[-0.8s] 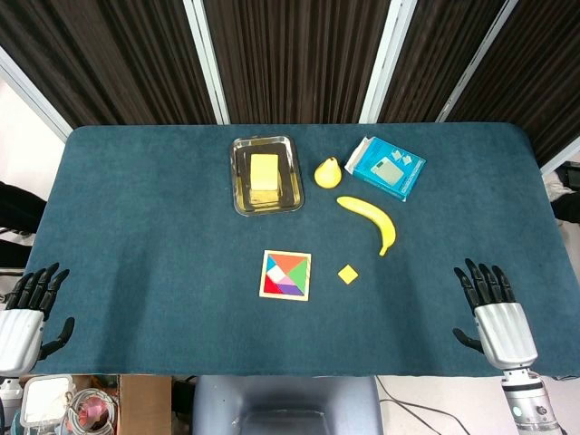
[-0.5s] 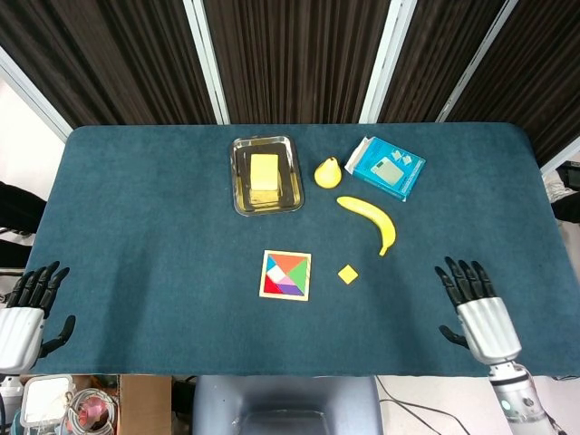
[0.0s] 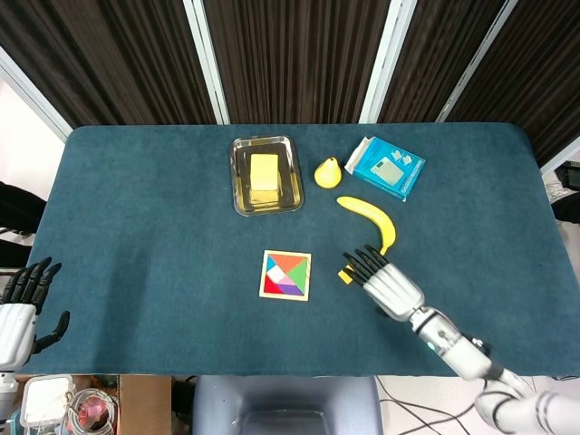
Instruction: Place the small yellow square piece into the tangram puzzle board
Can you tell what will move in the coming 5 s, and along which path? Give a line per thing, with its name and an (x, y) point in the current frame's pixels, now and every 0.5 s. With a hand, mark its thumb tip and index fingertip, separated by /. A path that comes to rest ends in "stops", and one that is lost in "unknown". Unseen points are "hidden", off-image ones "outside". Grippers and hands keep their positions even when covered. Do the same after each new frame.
small yellow square piece: (348, 274) (348, 274) (348, 274) (347, 274) (327, 270) hidden hidden hidden hidden hidden hidden
left robot hand: (67, 313)/(60, 265) (63, 313)/(54, 264) (59, 313)/(50, 264) (59, 313)/(50, 264) (56, 312)/(46, 264) (49, 313)/(38, 263) (50, 315)/(39, 266) (51, 315)/(40, 266) (52, 315)/(42, 266) stops
right robot hand: (364, 299)/(344, 269) (349, 279)/(334, 254) (336, 263)/(325, 242) (334, 264)/(322, 243) (316, 260)/(302, 237) (271, 259)/(257, 235) (265, 259)/(252, 236) (265, 260)/(254, 237) (264, 260)/(255, 238) (263, 260)/(254, 239) (266, 259)/(258, 237)

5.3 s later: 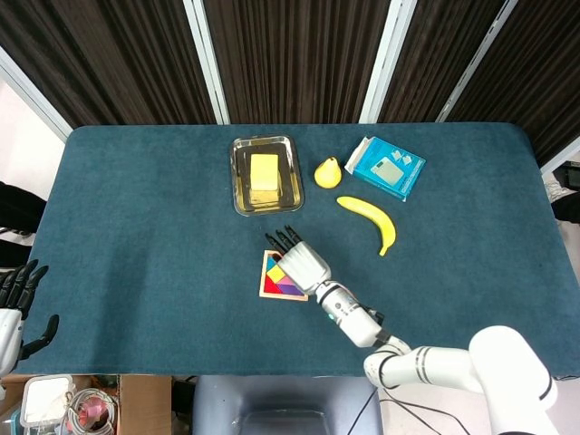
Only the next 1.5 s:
right robot hand: (275, 257)/(266, 235) (280, 264)/(271, 243) (276, 262)/(271, 243) (378, 297)/(379, 254)

